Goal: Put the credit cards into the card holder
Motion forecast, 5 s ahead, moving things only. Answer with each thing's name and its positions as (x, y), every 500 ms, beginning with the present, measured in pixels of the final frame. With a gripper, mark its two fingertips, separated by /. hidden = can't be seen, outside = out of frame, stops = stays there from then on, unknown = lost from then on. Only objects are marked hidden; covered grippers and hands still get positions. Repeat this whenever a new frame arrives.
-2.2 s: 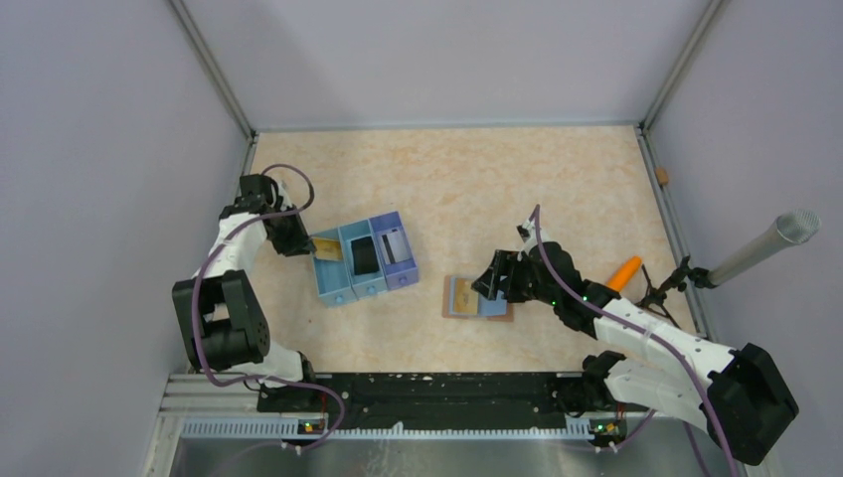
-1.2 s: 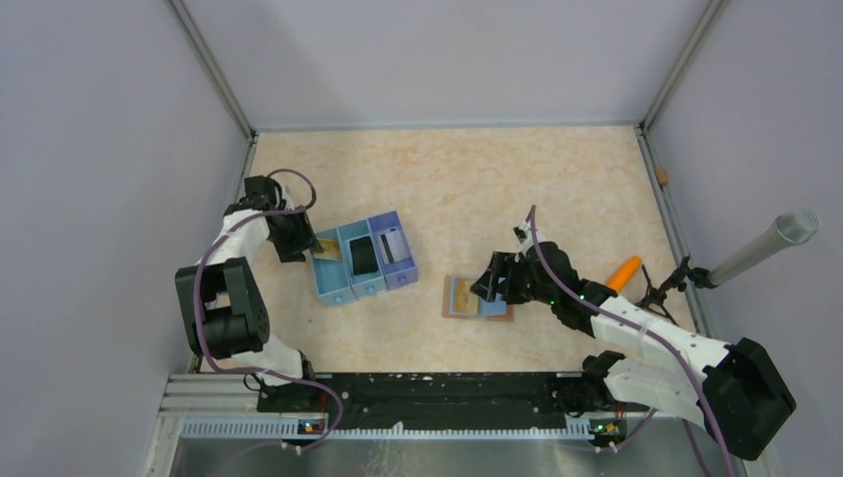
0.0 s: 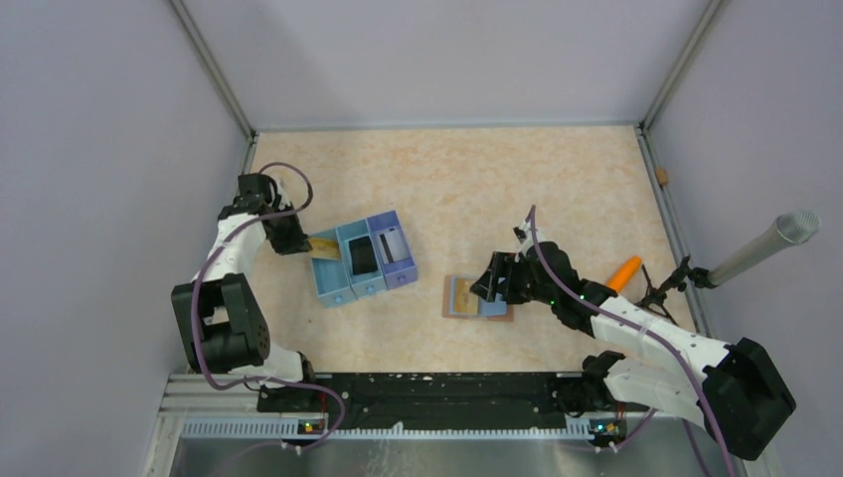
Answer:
gold credit card: (324, 248) (324, 248) (321, 240) (327, 237) (353, 244) (399, 265) (420, 268) (431, 257) (434, 251) (450, 266) (465, 286)
robot's left gripper: (309, 248)/(309, 248) (312, 247)/(312, 247) (312, 237)/(312, 237) (318, 233)/(318, 233) (340, 239)/(340, 239) (392, 261)/(392, 261) (403, 261)/(404, 261) (412, 261)/(424, 265) (437, 260)/(437, 260) (447, 270)/(447, 270) (469, 298)/(469, 298)
robot's right gripper: (472, 287)/(494, 287) (472, 287)/(494, 288) (477, 287)/(500, 286) (455, 263)/(475, 255) (415, 245)/(427, 231) (415, 261)/(423, 245) (421, 273)/(421, 273) (435, 264)/(435, 264) (439, 256)/(439, 256) (481, 272)/(501, 271) (503, 305)/(518, 305)

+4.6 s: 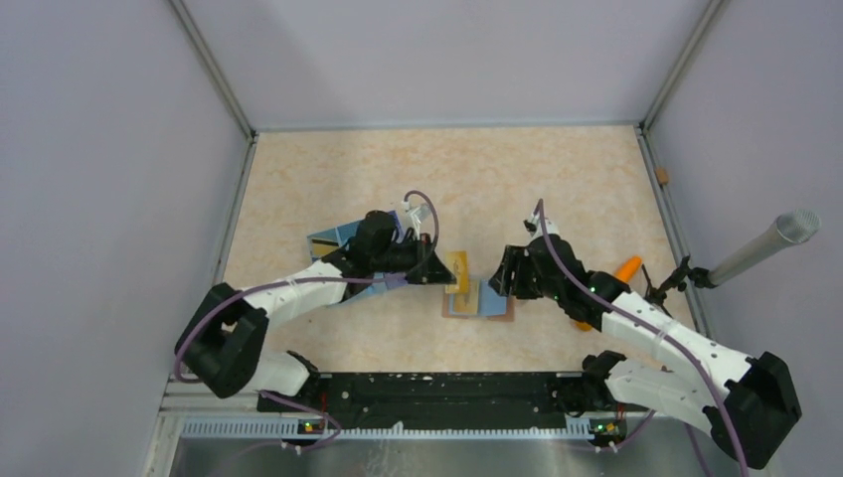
gold credit card: (456, 271) (469, 291) (473, 300) (475, 302) stops
robot's left gripper: (456, 280)/(456, 280) (471, 301)/(471, 301) (473, 307)/(473, 307) (474, 312)/(474, 312) (478, 311)/(478, 311) stops
robot's right gripper: (491, 282)/(510, 282) (502, 305)/(515, 305) (506, 307)/(507, 307) stops

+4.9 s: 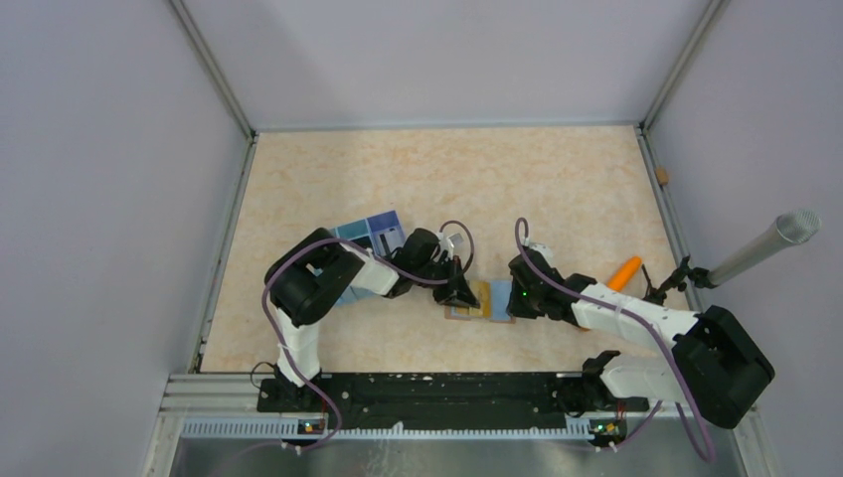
gold credit card: (479, 299) (481, 299) (489, 299) (483, 298) (472, 294) (464, 294) stops
brown card holder with blue sleeves: (479, 300) (479, 300) (483, 300) (478, 298) (468, 294) (460, 293) (453, 293) stops
robot's left gripper: (479, 306)/(479, 306) (480, 306)/(480, 306) (487, 307)/(489, 307) (479, 300)/(497, 298) (468, 296)/(490, 297) (460, 295)/(486, 297) (453, 294)/(482, 298) (449, 293)/(479, 297) (443, 290)/(476, 296) (438, 290)/(471, 297) (448, 293)/(479, 298)
robot's right gripper: (510, 309)/(510, 309) (510, 309)/(510, 309) (512, 311)/(517, 312) (513, 309)/(521, 310) (514, 307)/(526, 308) (507, 303)/(517, 305) (514, 302)/(515, 302) (502, 299)/(514, 301) (487, 296)/(502, 300) (485, 305)/(492, 306) (492, 306)/(493, 306)

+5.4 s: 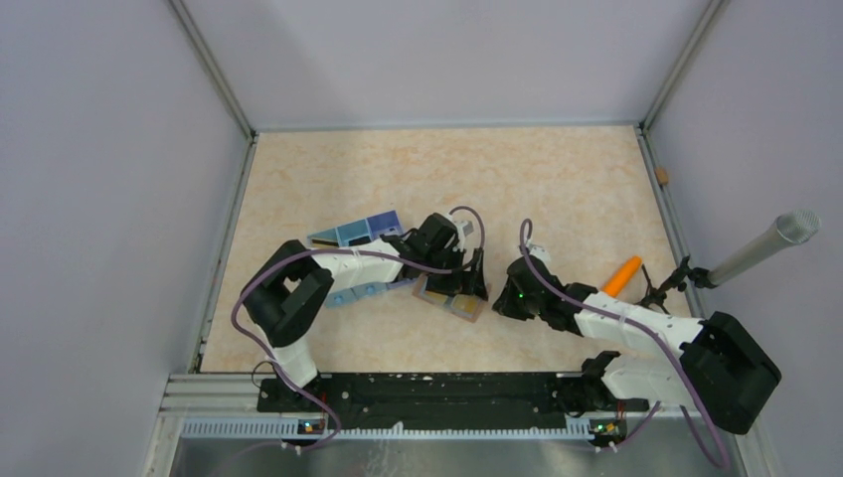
gold credit card: (468, 299) (479, 294) (486, 293) (487, 293) (487, 293) (486, 292) (481, 291) (473, 290) (466, 292) (459, 294) (457, 294)
brown card holder with blue sleeves: (452, 294) (462, 294) (469, 294) stops
robot's left gripper: (458, 295)/(487, 298) (467, 299)/(495, 301) (447, 292)/(478, 293) (434, 298)/(460, 297) (433, 301)/(455, 300) (435, 301)/(454, 301) (435, 302)/(454, 302) (441, 303)/(459, 302) (436, 301)/(457, 300) (413, 284)/(441, 282) (329, 251)/(364, 239)
robot's right gripper: (495, 306)/(496, 306) (507, 300)/(508, 300) (506, 280)/(520, 280) (494, 289)/(500, 289) (493, 294)/(499, 294) (493, 297)/(497, 297) (489, 293)/(490, 293) (471, 290)/(475, 289) (465, 294)/(477, 293) (473, 286)/(490, 286) (492, 275)/(518, 275)

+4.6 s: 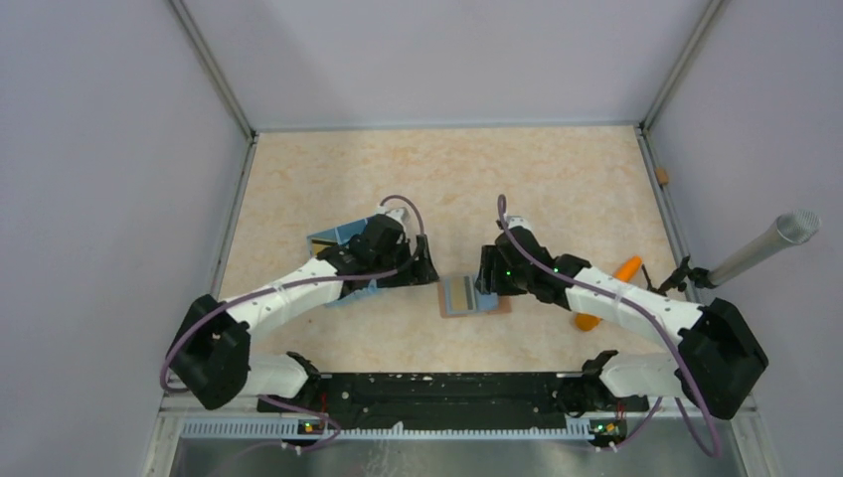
gold credit card with black stripe: (325, 249) hidden (324, 249) (324, 249) (324, 249) (324, 249) (322, 248) (319, 248) (317, 246) (314, 233) (376, 243)
robot's left gripper: (406, 280)/(436, 277) (320, 252)/(356, 239) (285, 267)/(318, 250) (289, 267)/(322, 251) (286, 267)/(318, 250) (291, 271)/(321, 254) (293, 264)/(312, 252) (300, 256)/(307, 252) (303, 250)/(303, 250) (301, 231)/(301, 231) (377, 241)/(377, 241)
robot's right gripper: (477, 285)/(497, 284) (492, 275)/(519, 274) (503, 278)/(530, 278) (502, 278)/(529, 278) (501, 279)/(527, 279) (499, 281)/(526, 281) (498, 282)/(523, 282) (495, 283)/(521, 283) (495, 283)/(520, 283) (498, 281)/(524, 280) (471, 269)/(492, 260)

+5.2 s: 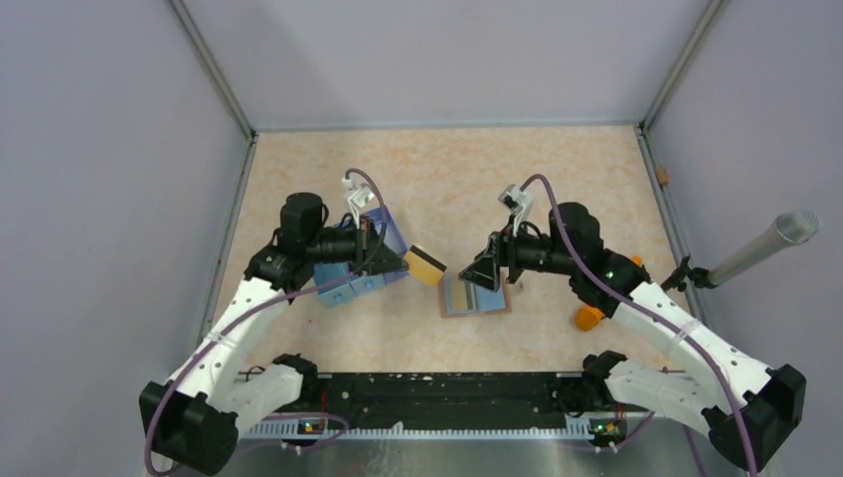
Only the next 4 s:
gold credit card with black stripe: (424, 265) (454, 299) (464, 300) (474, 301) (484, 302) (482, 299) (479, 291) stops
robot's left gripper: (408, 265)/(408, 265) (435, 294)/(435, 294) (434, 275)/(452, 282) (434, 299)/(457, 297) (436, 296)/(456, 294) (441, 296)/(456, 295) stops
robot's right gripper: (460, 273)/(474, 258) (451, 292)/(452, 289) (472, 284)/(472, 284) (488, 297)/(488, 297) (486, 295)/(487, 295) (484, 292)/(484, 292) (483, 284)/(483, 284) stops

